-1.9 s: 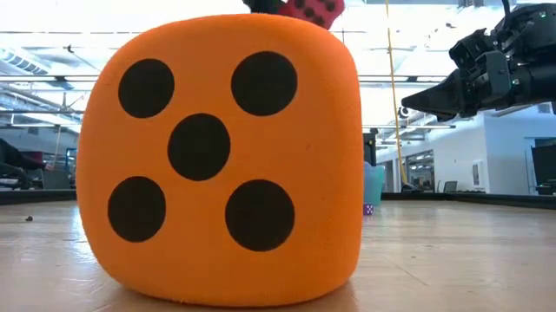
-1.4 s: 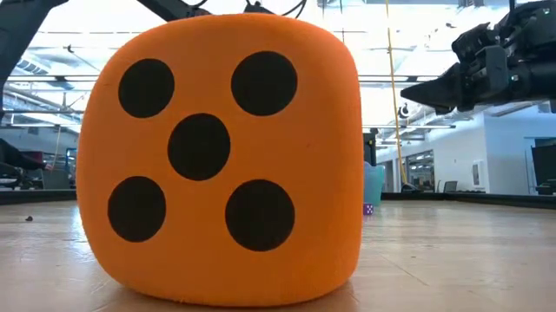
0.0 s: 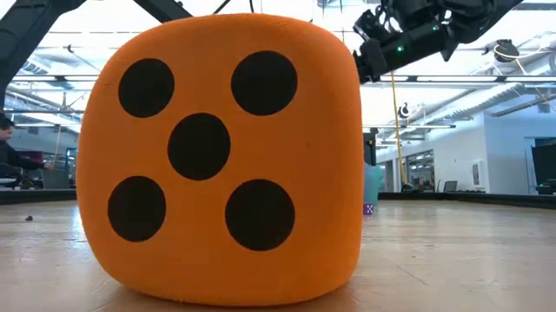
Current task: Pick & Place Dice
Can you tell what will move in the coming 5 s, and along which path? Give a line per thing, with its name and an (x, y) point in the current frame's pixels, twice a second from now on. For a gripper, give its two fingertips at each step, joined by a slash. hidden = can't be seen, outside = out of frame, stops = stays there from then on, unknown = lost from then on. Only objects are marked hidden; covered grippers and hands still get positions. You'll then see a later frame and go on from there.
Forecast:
light blue plastic cup: (357, 185) (350, 185) (344, 185) hidden hidden hidden hidden hidden hidden hidden hidden
robot's right gripper: (324, 82)/(324, 82) (320, 101)/(320, 101) (328, 116)/(328, 116) (329, 112)/(329, 112) (331, 112)/(331, 112) (330, 124)/(330, 124) (335, 136)/(335, 136) (337, 140)/(337, 140) (339, 142)/(339, 142) (326, 122)/(326, 122) (319, 106)/(319, 106)

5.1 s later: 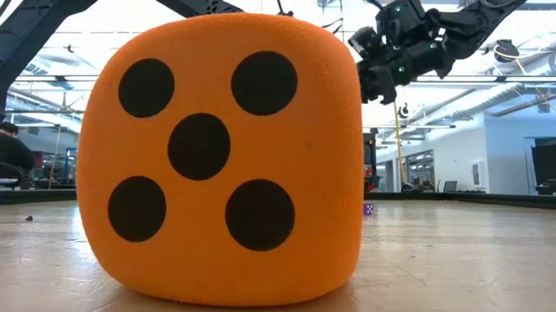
robot's left gripper: (324, 124)/(337, 114) (327, 123)/(339, 112) (327, 124)/(338, 114) (327, 124)/(339, 114) (326, 121)/(338, 111) (317, 122)/(330, 113) (315, 121)/(327, 112) (313, 119)/(325, 110) (307, 121)/(319, 113) stops
robot's right gripper: (319, 98)/(319, 98) (325, 105)/(325, 105) (324, 131)/(324, 131) (330, 148)/(330, 148) (334, 154)/(334, 154) (330, 164)/(330, 164) (330, 164)/(330, 164) (329, 163)/(329, 163) (327, 161)/(327, 161) (320, 152)/(320, 152) (307, 136)/(307, 136)

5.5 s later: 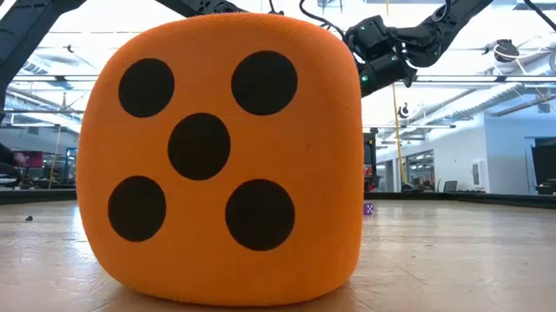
robot's left gripper: (301, 120)/(315, 114) (301, 120)/(315, 113) (299, 123)/(313, 116) (297, 125)/(311, 116) (298, 124)/(314, 112) (296, 116)/(311, 101) (277, 79)/(289, 67) (217, 8)/outside outside (152, 26)/(152, 26) (147, 38)/(147, 38)
robot's right gripper: (316, 146)/(316, 146) (320, 151)/(320, 151) (322, 153)/(322, 153) (311, 130)/(311, 130) (315, 133)/(315, 133) (315, 133)/(315, 133) (312, 129)/(312, 129) (306, 117)/(306, 117) (306, 93)/(306, 93) (331, 24)/(331, 24) (383, 47)/(383, 47)

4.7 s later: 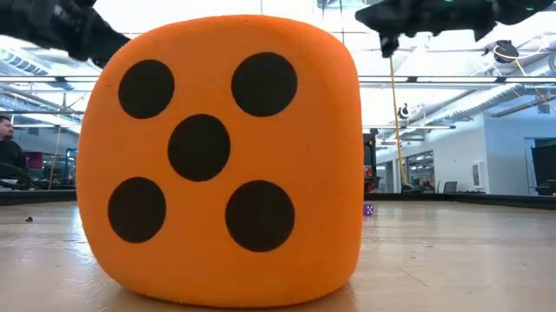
large orange foam die: (221, 160) (221, 160) (221, 160) (221, 160) (221, 160) (221, 160) (221, 160) (221, 160) (244, 162) (243, 170) (230, 176)
robot's left gripper: (149, 45)/(148, 45) (142, 37)/(142, 36) (135, 58)/(135, 58) (132, 71)/(131, 69) (146, 58)/(144, 56) (164, 18)/(164, 17) (169, 15)/(169, 15) outside (82, 1)/outside (201, 83)/(199, 79) (241, 147)/(240, 146)
robot's right gripper: (356, 14)/(356, 14) (398, 67)/(398, 67) (408, 71)/(408, 71) (408, 71)/(408, 71) (411, 65)/(411, 65) (411, 46)/(411, 46) (397, 55)/(397, 55) (434, 59)/(434, 59) (488, 36)/(488, 36) (284, 131)/(284, 131) (254, 148)/(254, 148)

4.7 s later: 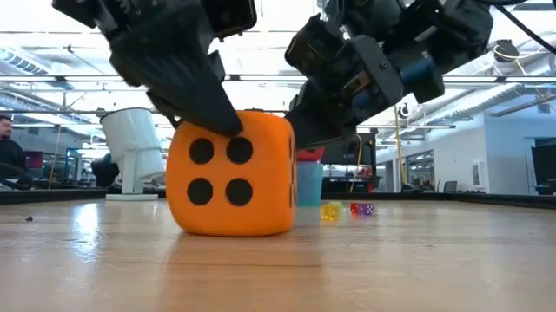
large orange foam die: (232, 174) (229, 177) (215, 178) (244, 177) (252, 177) stops
robot's left gripper: (251, 113)/(251, 112) (223, 154)/(223, 154) (184, 151)/(184, 151) (149, 103)/(148, 102) (199, 25)/(198, 22) (234, 48)/outside (252, 53)/outside (249, 97)/(253, 71) (243, 123)/(266, 102) (249, 117)/(273, 88) (242, 141)/(264, 129)
robot's right gripper: (257, 144)/(257, 144) (253, 151)/(253, 151) (256, 152)/(256, 152) (283, 40)/(283, 40) (373, 24)/(373, 24) (404, 27)/(404, 27) stops

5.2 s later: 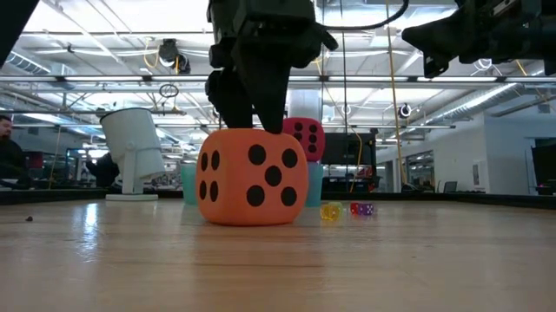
robot's left gripper: (240, 147)/(263, 137) (240, 163)/(264, 146) (255, 162)/(286, 130) (250, 147)/(278, 106) (234, 128)/(257, 106) (238, 116)/(253, 99) (239, 124)/(257, 109) (235, 164)/(244, 158) (238, 180)/(236, 180) (250, 201)/(248, 201) (257, 189)/(256, 189)

